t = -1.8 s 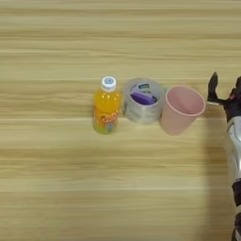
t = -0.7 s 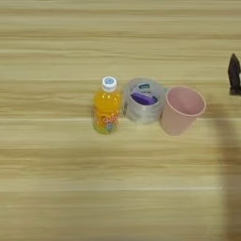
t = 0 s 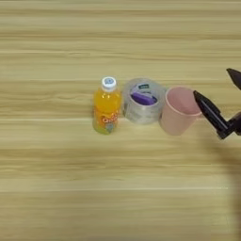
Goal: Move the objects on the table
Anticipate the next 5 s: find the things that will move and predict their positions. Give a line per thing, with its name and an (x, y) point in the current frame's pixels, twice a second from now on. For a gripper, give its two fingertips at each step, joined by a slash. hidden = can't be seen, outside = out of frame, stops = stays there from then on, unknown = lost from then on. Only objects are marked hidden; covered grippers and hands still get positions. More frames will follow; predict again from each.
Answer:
pink plastic cup: (182, 110) (182, 110) (182, 110) (184, 109) (187, 108) (189, 107) (198, 104) (206, 100) (212, 97) (218, 95) (222, 93)
green and white glue stick: (163, 92) (163, 92) (163, 92) (164, 89) (165, 86) (165, 83) (167, 80) stops
black robot gripper: (194, 91)/(227, 69) (153, 115)/(179, 81) (126, 136)/(149, 105) (119, 141)/(141, 114) (123, 135)/(148, 113) (128, 130)/(155, 112) (139, 124)/(168, 111) (149, 118)/(179, 108) (152, 113)/(184, 104) (156, 108)/(188, 100) (150, 107)/(182, 96)

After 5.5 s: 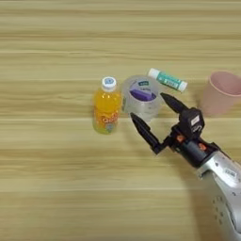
orange juice bottle: (107, 105) (107, 105) (107, 105) (103, 104) (102, 104) (102, 104) (102, 104) (102, 104) (105, 101) (116, 85) (134, 76)
black robot gripper: (131, 113)/(161, 93) (116, 121)/(143, 97) (101, 130)/(124, 101) (94, 128)/(117, 99) (92, 123)/(116, 95) (90, 117)/(114, 89) (84, 114)/(110, 87) (84, 115)/(108, 90) (90, 109)/(112, 91) (100, 90)/(124, 76) (117, 80)/(142, 68)

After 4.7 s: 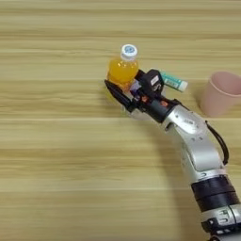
orange juice bottle: (122, 75) (142, 76) (162, 78) (182, 79) (182, 84) (187, 83) (187, 84) (187, 84) (186, 85) (183, 86) (183, 86)
black robot gripper: (105, 80)/(130, 67) (125, 80)/(150, 69) (145, 80)/(170, 71) (165, 80)/(189, 73) (166, 86)/(189, 79) (171, 84)/(194, 77) (163, 88)/(198, 79) (162, 89)/(199, 81) (161, 96)/(198, 88) (158, 114)/(192, 104) (151, 125)/(180, 111)

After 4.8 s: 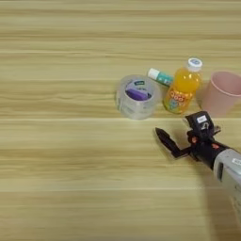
clear tape roll: (138, 97) (138, 97) (138, 97) (138, 97) (138, 97) (136, 101) (128, 113) (123, 121) (122, 123) stops
black robot gripper: (156, 128)/(185, 116) (145, 121)/(173, 104) (133, 119)/(157, 98) (122, 117)/(142, 92) (113, 119)/(130, 91) (107, 125)/(122, 95) (98, 139)/(115, 109) (93, 143)/(110, 113) (91, 138)/(109, 107) (95, 110)/(119, 79) (127, 64)/(164, 41)

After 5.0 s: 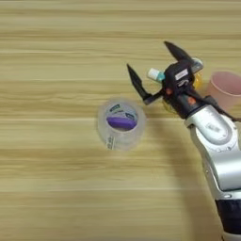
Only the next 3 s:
orange juice bottle: (183, 86) (183, 86) (183, 86) (183, 86) (181, 86) (179, 86) (176, 86)
black robot gripper: (127, 64)/(164, 41) (160, 51)/(201, 40) (163, 58)/(202, 51) (161, 63)/(199, 57) (159, 68)/(196, 63) (158, 72)/(193, 67) (160, 72)/(189, 67)

